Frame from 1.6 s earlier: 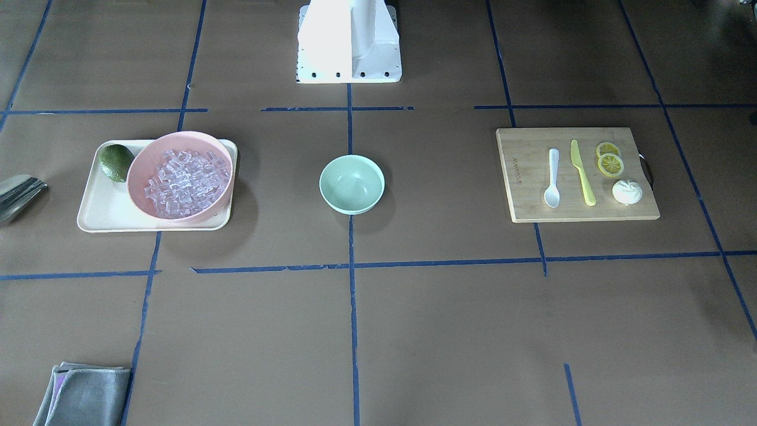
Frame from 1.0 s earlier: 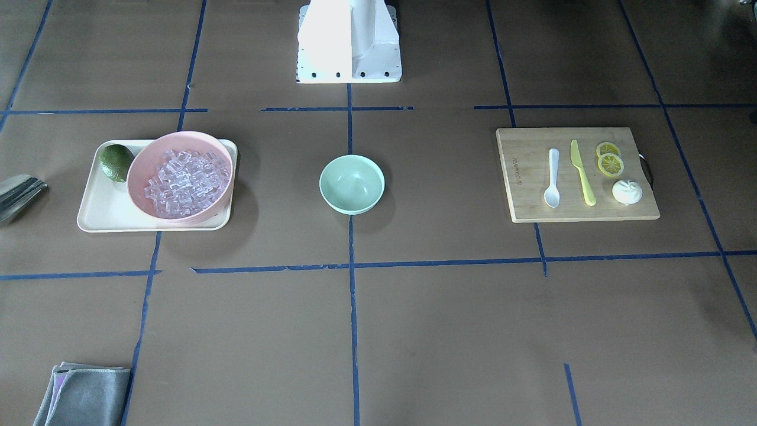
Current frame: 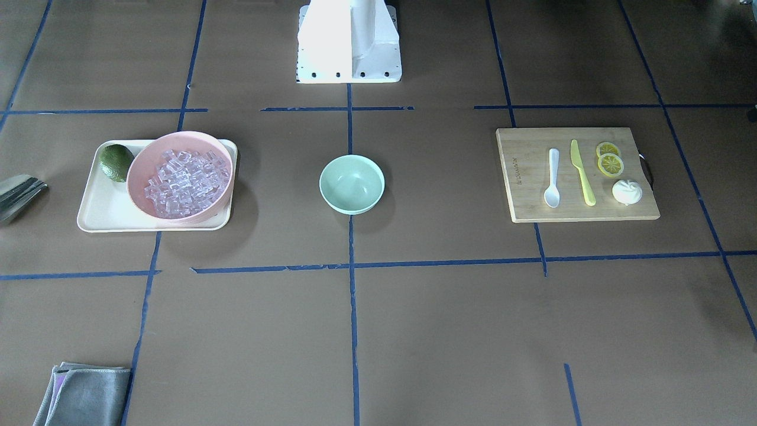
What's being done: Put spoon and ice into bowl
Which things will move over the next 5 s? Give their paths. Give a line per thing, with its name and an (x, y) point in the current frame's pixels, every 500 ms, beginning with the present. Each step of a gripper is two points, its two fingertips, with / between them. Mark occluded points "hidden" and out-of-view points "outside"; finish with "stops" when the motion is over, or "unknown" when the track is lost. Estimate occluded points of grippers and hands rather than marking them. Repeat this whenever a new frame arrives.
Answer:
white plastic spoon: (552, 179) (552, 179) (552, 179) (552, 179) (552, 179) (552, 179) (535, 178) (462, 169) (369, 157) (362, 165) (354, 172)
robot's left gripper: outside/(743, 119) (705, 142)/(668, 131) (598, 172)/(561, 158) (573, 180)/(537, 167) (566, 184)/(534, 172) (556, 183)/(542, 178) (544, 180)/(538, 178) (461, 168)/(454, 167) (371, 154)/(364, 154) (349, 160)/(343, 161) (359, 162)/(332, 163)

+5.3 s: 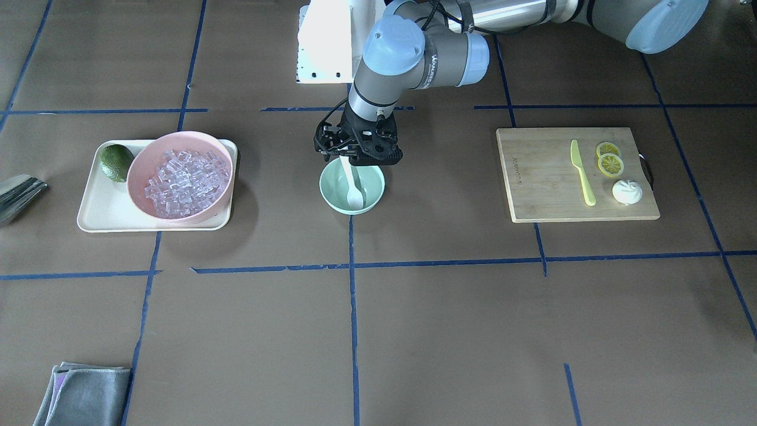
clear ice cube: (192, 173) (192, 173) (192, 173) (192, 173) (192, 173) (192, 173) (192, 173) (195, 172) (222, 170) (254, 170) (293, 171)
robot's left gripper: (371, 154)/(330, 153) (433, 136)/(394, 134) (495, 129)/(457, 126) (501, 128)/(463, 125) (501, 128)/(463, 125) (501, 128)/(463, 124) (501, 127)/(463, 124) (501, 125)/(462, 121) (501, 123)/(463, 118) (514, 117)/(475, 113) (516, 117)/(478, 113)
robot's right gripper: outside (30, 156)/outside (151, 165)/(106, 166) (195, 171)/(151, 176) (202, 167)/(161, 178) (203, 166)/(166, 176) (197, 173)/(166, 182) (189, 179)/(172, 183) (200, 178)/(190, 181) (287, 164)/(277, 166) (342, 169)/(332, 170)

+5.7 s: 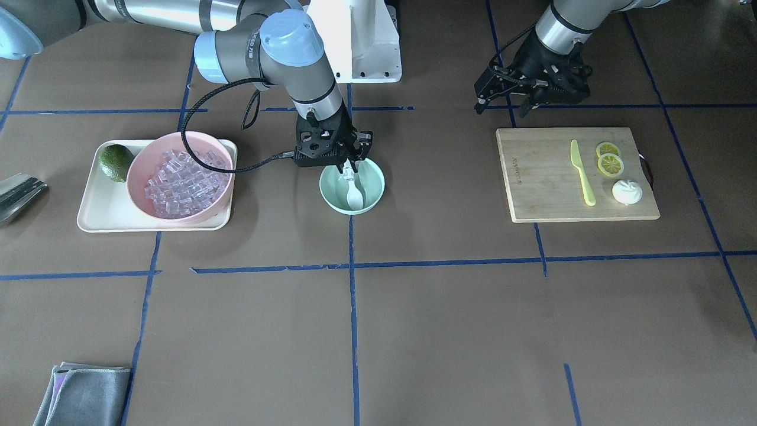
clear ice cube: (349, 173) (352, 191) (354, 204) stops
robot's left gripper: (516, 117)/(478, 113) (526, 117)/(488, 114) (586, 118)/(545, 112) (691, 136)/(648, 127) outside/(733, 133) outside/(746, 129) outside outside stops
robot's right gripper: (362, 173)/(339, 175) (328, 172)/(286, 175) (167, 176)/(122, 182) (5, 173)/outside outside outside outside outside stops

